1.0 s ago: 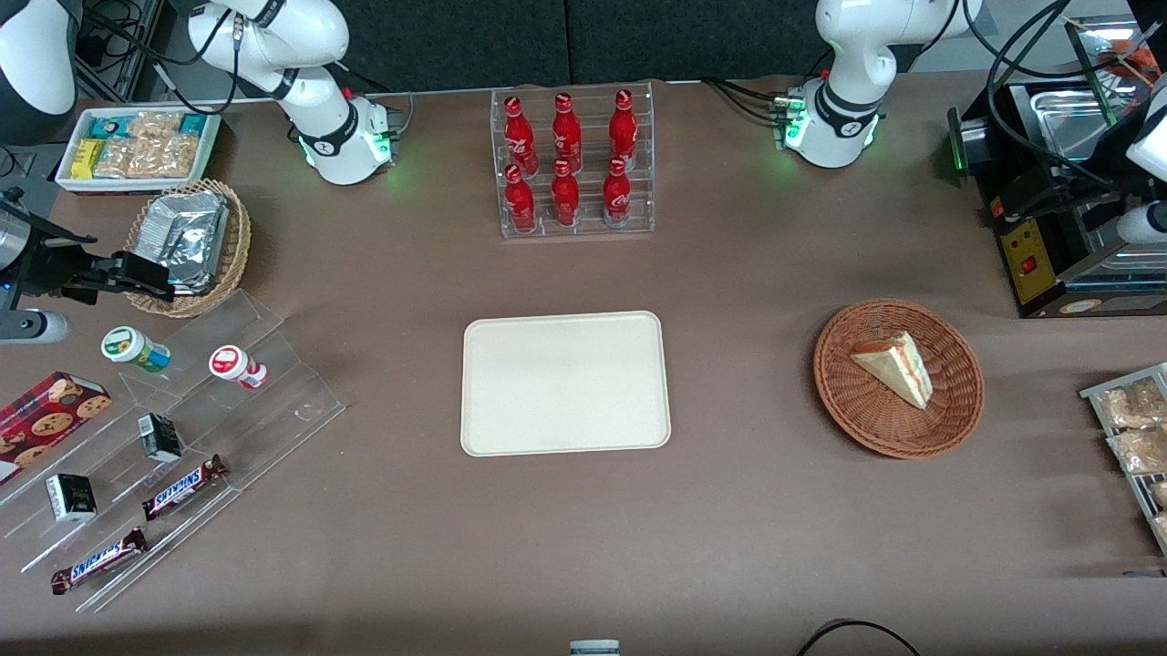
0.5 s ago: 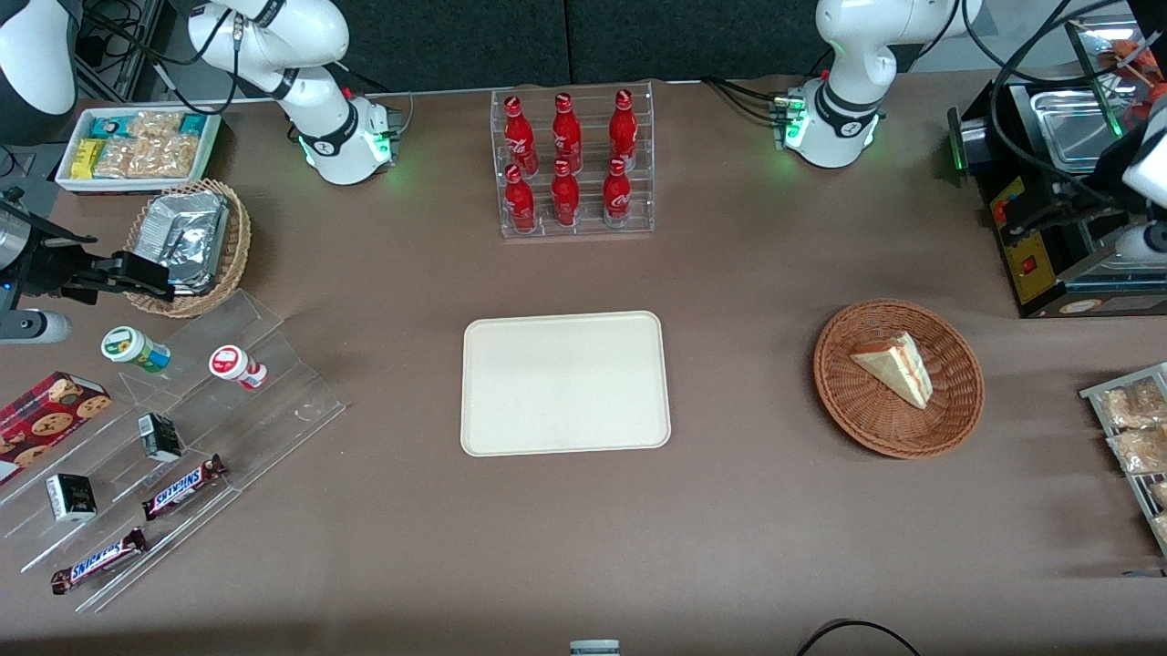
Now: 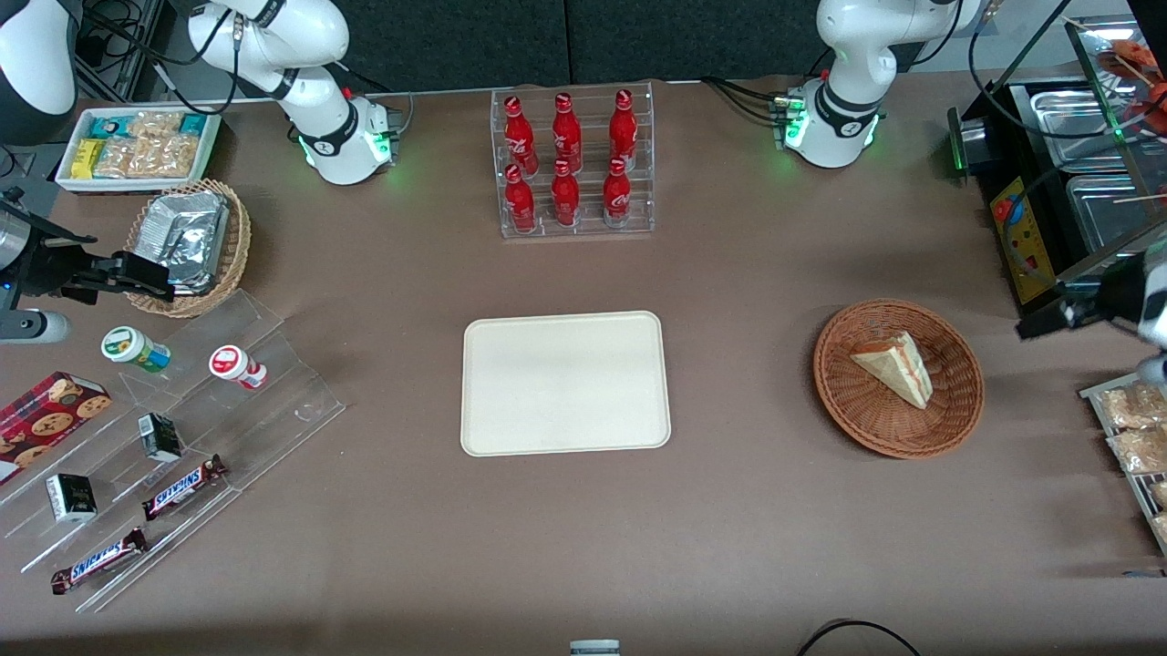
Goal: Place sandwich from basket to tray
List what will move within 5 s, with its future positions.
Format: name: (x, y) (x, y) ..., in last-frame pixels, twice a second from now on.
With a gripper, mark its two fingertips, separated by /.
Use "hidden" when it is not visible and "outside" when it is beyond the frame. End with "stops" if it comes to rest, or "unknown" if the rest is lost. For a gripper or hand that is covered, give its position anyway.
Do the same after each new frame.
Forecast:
triangular sandwich: (895, 368) (895, 368) (895, 368) (895, 368) (895, 368) (895, 368) (895, 368) (896, 365) (897, 352) (827, 338) (746, 341)
gripper: (1023, 330)/(1087, 310) (980, 385)/(1021, 348) (937, 395)/(962, 353) (906, 386)/(929, 347) (892, 378)/(917, 341) (886, 371)/(913, 334) (888, 365)/(904, 341) (896, 359)/(902, 351) (917, 330)/(926, 322) (813, 305)/(821, 301) (723, 300)/(732, 298)

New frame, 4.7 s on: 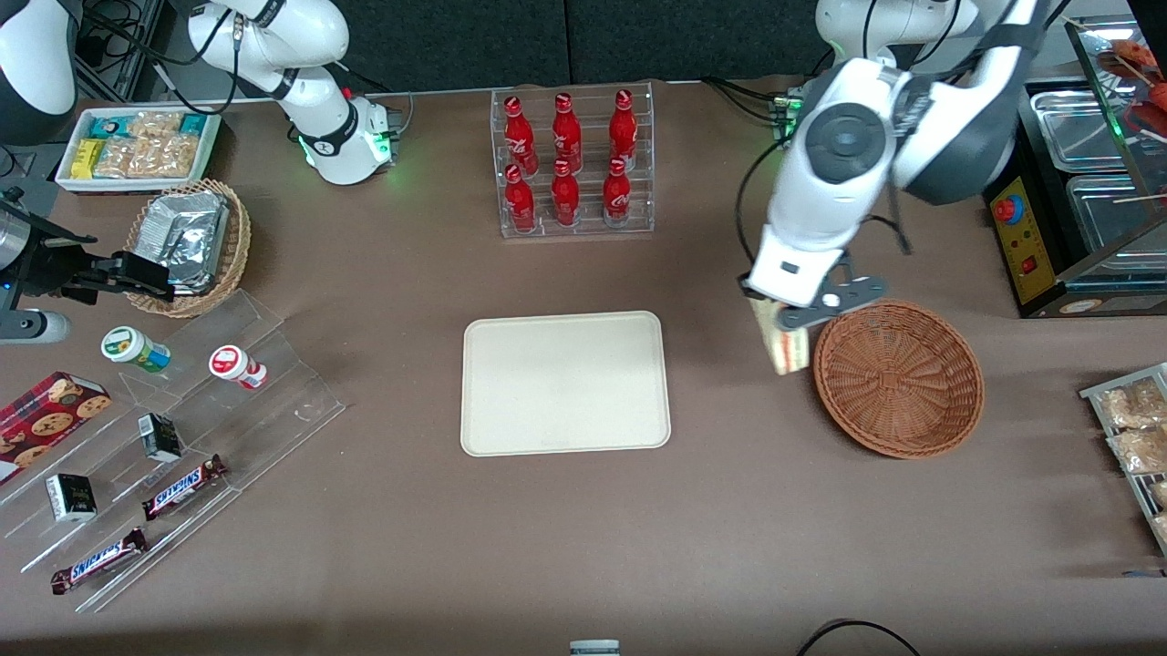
triangular sandwich: (780, 332) (722, 347) (664, 362) (606, 377) stops
gripper: (774, 298)/(783, 295) (686, 313)/(694, 312) (620, 332)/(628, 331) (602, 348)/(609, 347) (593, 353)/(603, 351) (579, 359)/(623, 352) (604, 358)/(657, 340) (706, 357)/(761, 323) (825, 328)/(892, 296) (965, 272)/(1044, 254) (1001, 238)/(1082, 232)

